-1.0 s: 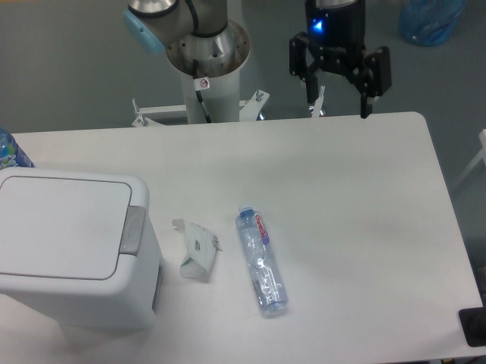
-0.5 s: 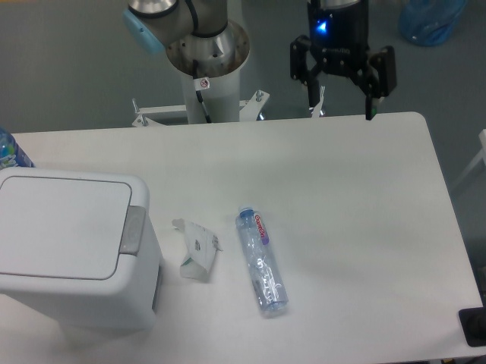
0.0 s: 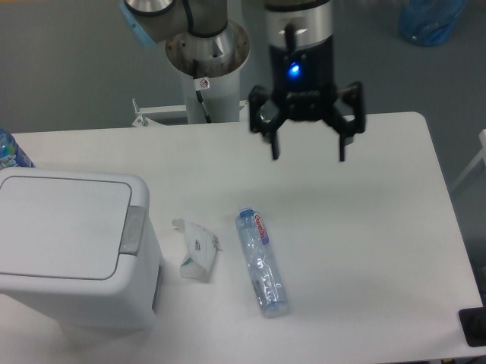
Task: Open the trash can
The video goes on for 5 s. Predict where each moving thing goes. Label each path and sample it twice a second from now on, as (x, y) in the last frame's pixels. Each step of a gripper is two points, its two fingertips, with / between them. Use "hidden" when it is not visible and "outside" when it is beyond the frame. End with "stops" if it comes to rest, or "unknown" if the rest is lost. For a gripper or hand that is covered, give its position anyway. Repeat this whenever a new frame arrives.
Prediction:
white trash can lid: (62, 227) (62, 227) (62, 227) (62, 227) (62, 227) (62, 227) (62, 227) (62, 227) (31, 215) (6, 205) (6, 205)
gripper: (343, 157)/(280, 156) (254, 210)/(191, 215) (220, 226)/(157, 228) (212, 235)/(150, 232) (199, 235)/(139, 232) (200, 237)/(140, 234) (200, 238)/(140, 234) (200, 238)/(140, 234) (200, 238)/(140, 235) (200, 239)/(141, 236) (209, 235)/(144, 230)

